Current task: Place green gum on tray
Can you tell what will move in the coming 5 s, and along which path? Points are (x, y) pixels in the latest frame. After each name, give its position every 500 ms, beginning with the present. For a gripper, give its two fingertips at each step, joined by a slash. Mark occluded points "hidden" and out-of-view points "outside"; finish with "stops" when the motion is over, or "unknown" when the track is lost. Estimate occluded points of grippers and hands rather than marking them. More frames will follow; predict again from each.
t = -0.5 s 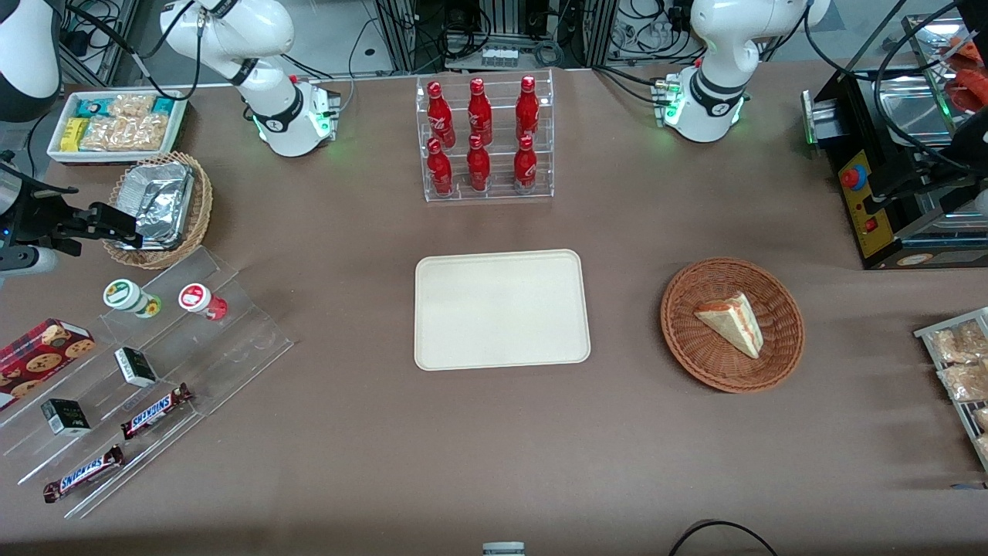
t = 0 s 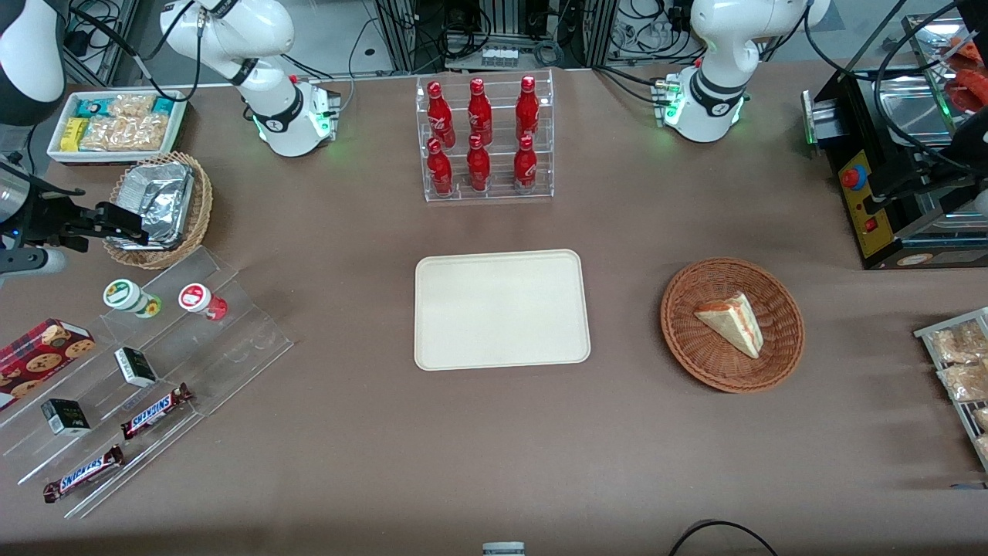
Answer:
green gum bottle: (133, 298) (133, 298) (133, 298) (133, 298) (133, 298) (133, 297) (132, 293) (153, 288) (242, 290) (333, 293) hidden
gripper: (91, 247)/(146, 241) (93, 260)/(144, 242) (83, 290)/(130, 259) (91, 299)/(135, 268) (97, 303)/(139, 272) (108, 304)/(145, 278) (117, 301)/(142, 283) (122, 292)/(149, 273) (220, 290)/(246, 276) (326, 292)/(353, 284) (418, 292)/(444, 289)

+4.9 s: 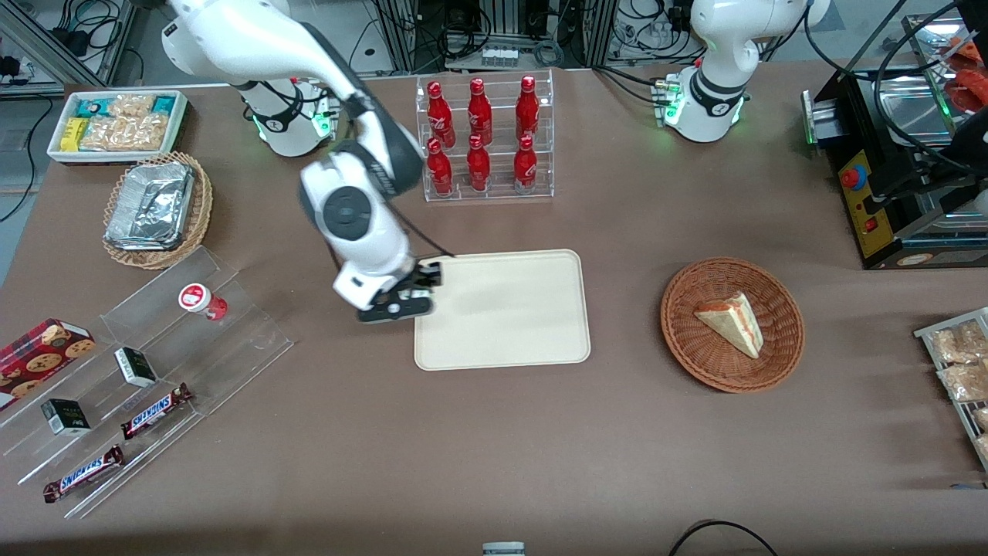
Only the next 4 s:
gripper: (401, 293)/(428, 289) (455, 290)/(481, 289) (470, 297)/(495, 297) (473, 302)/(497, 302) (462, 305)/(502, 304) (462, 305)/(502, 304) (451, 297)/(493, 294) (382, 296)/(429, 288) (279, 311)/(326, 295)

